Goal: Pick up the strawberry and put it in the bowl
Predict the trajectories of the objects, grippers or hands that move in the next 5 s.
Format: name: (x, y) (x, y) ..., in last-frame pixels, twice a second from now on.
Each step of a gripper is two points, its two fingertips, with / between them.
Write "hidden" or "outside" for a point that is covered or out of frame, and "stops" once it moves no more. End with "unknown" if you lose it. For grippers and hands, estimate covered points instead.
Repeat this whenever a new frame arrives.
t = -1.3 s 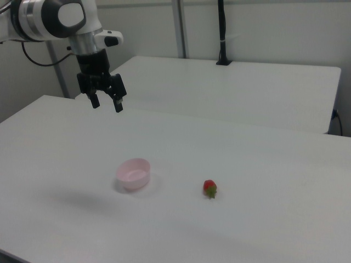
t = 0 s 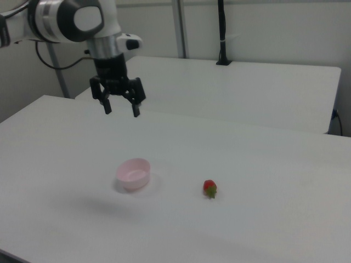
red strawberry: (210, 188) (210, 188) (210, 188) (210, 188) (209, 188) (208, 188) (185, 174) (165, 173) (146, 173) (137, 173) (139, 173)
gripper: (137, 116)/(111, 114) (166, 131)/(137, 128) (199, 152)/(170, 149) (218, 175)/(190, 172) (221, 185)/(199, 183) (216, 188)/(203, 187) (196, 176)/(184, 175) (151, 161)/(141, 159) (139, 168)/(129, 165) (139, 145)/(118, 141) (120, 114)/(98, 110)

